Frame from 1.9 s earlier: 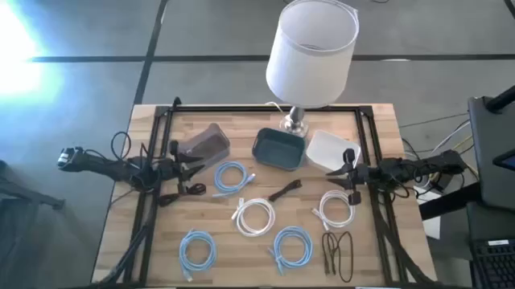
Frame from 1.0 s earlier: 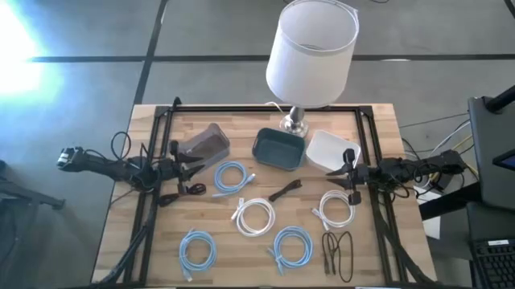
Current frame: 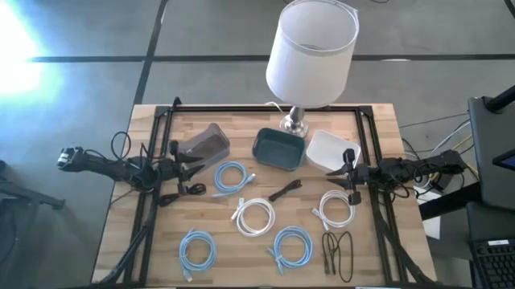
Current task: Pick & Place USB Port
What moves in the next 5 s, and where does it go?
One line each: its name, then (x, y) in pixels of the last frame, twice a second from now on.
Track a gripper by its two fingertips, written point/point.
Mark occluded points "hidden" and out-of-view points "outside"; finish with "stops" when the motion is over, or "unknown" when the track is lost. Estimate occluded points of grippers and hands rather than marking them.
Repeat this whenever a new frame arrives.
robot's left gripper: (204, 160)/(205, 166) (204, 160)/(205, 166) (204, 160)/(205, 166) (204, 160)/(205, 166) (204, 160)/(205, 166) (204, 161)/(205, 166) (206, 154)/(209, 164) (227, 166)/(230, 177) (243, 183)/(246, 193) (240, 182)/(244, 191) (240, 182)/(243, 189)
robot's right gripper: (327, 179)/(326, 176) (327, 179)/(326, 176) (327, 179)/(326, 176) (327, 179)/(326, 176) (327, 178)/(326, 176) (334, 157)/(335, 154) (326, 156)/(327, 149) (301, 165)/(303, 156) (287, 171)/(289, 162) stops

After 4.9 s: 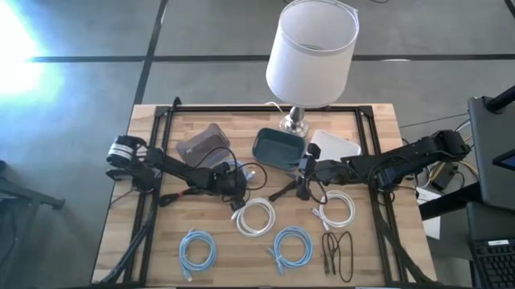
coiled blue cable: (232, 177) (234, 171) (223, 160) (207, 147) (201, 142) (204, 146) stops
robot's left gripper: (239, 181)/(243, 189) (242, 181)/(242, 182) (234, 161)/(235, 163) (214, 145)/(216, 146) (208, 150)/(210, 151) (208, 149)/(211, 154) (217, 145)/(221, 151) (245, 162)/(247, 168) (244, 183)/(244, 191) (220, 215)/(219, 222) (205, 228)/(204, 236)
robot's right gripper: (286, 173)/(288, 165) (286, 173)/(288, 165) (286, 173)/(288, 165) (286, 173)/(288, 165) (286, 173)/(288, 165) (286, 173)/(288, 165) (286, 173)/(288, 165) (286, 190)/(286, 181) stops

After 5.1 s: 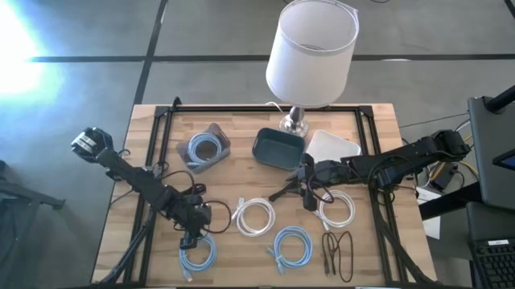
coiled blue cable: (197, 252) (197, 253) (205, 237) (213, 220) (221, 198) (217, 160) (206, 133) (204, 138) (206, 147) stops
robot's left gripper: (204, 229)/(203, 237) (205, 232)/(204, 239) (204, 236)/(204, 236) (219, 225)/(219, 225) (219, 184)/(219, 184) (214, 144)/(214, 144) (198, 117)/(198, 118) (198, 125)/(199, 126) (197, 139)/(199, 140) (193, 140)/(199, 145) (204, 135)/(210, 141)

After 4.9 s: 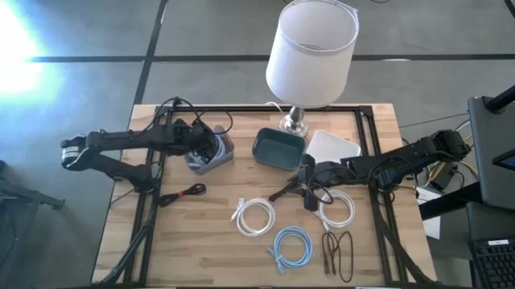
coiled blue cable: (291, 248) (291, 248) (291, 248) (291, 248) (292, 248) (289, 239) (271, 212) (268, 209) (267, 207) (267, 207) (268, 202)
coiled white cable: (254, 217) (254, 217) (254, 217) (254, 217) (254, 217) (254, 216) (252, 215) (251, 213) (250, 212) (249, 211) (248, 208)
robot's left gripper: (199, 135)/(206, 140) (233, 156)/(236, 163) (237, 173)/(238, 180) (236, 173)/(237, 181) (235, 174)/(237, 181) (239, 173)/(240, 180) (245, 181)/(245, 187) (254, 191)/(255, 197) (263, 195)/(264, 201) (261, 196)/(261, 197) (260, 192)/(260, 192)
robot's right gripper: (288, 191)/(287, 182) (288, 194)/(288, 186) (289, 219)/(287, 210) (287, 231)/(286, 222) (288, 231)/(287, 227) (283, 220)/(283, 220) (270, 191)/(270, 191) (268, 186)/(268, 186) (268, 186)/(268, 186) (267, 188)/(267, 184) (273, 182)/(273, 176)

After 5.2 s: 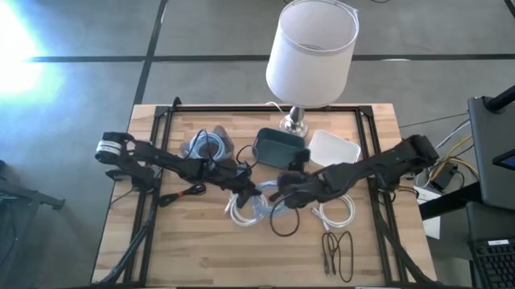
coiled blue cable: (207, 152) (207, 152) (207, 152) (207, 153) (208, 157) (213, 161) stops
coiled blue cable: (208, 149) (208, 149) (208, 149) (208, 150) (210, 153) (215, 158) stops
coiled blue cable: (269, 200) (253, 177) (216, 149) (209, 144) (212, 148) (214, 153) stops
translucent gray container: (208, 150) (208, 150) (208, 150) (208, 150) (210, 155) (215, 160) stops
robot's left gripper: (261, 190)/(262, 191) (242, 168)/(243, 170) (202, 142)/(203, 143) (201, 139)/(202, 140) (207, 141)/(207, 142) (205, 151)/(206, 152) (202, 148)/(205, 151) (201, 141)/(205, 145) stops
robot's right gripper: (283, 173)/(284, 167) (294, 172)/(296, 166) (293, 180)/(294, 175) (293, 180)/(293, 176) (292, 179)/(292, 176) (291, 179)/(292, 176) (291, 179)/(291, 176) (290, 179)/(290, 176) (282, 184)/(283, 177) (277, 197)/(277, 189) (279, 199)/(279, 191)

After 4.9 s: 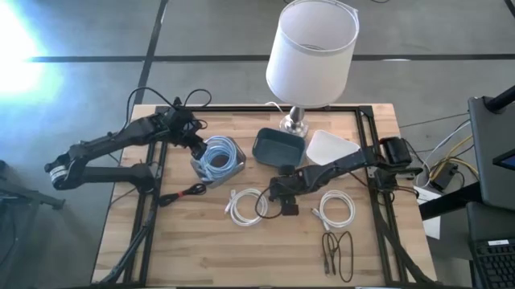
bundled black cable: (286, 189) (283, 187) (280, 183) (279, 172) (278, 161) (277, 152) (277, 153) hidden hidden hidden (278, 153)
black cable with red tie: (182, 194) (182, 194) (182, 194) (182, 194) (182, 194) (182, 194) (182, 194) (182, 194) (183, 195) (190, 199) (200, 204)
robot's left gripper: (203, 139)/(206, 143) (203, 138)/(207, 142) (204, 137)/(207, 142) (204, 139)/(208, 143) (205, 141)/(209, 145) (221, 146)/(222, 151) (217, 177)/(217, 181) (192, 189)/(193, 193) (186, 194)/(187, 197) (192, 196)/(193, 199) (211, 201)/(211, 201)
robot's right gripper: (279, 198)/(279, 190) (279, 199)/(279, 198) (270, 191)/(270, 190) (271, 154)/(271, 153) (272, 152)/(273, 151) (277, 156)/(278, 152) (267, 152)/(270, 145) (258, 160)/(260, 152) (259, 163)/(261, 155) (259, 163)/(261, 156) (255, 180)/(256, 175)

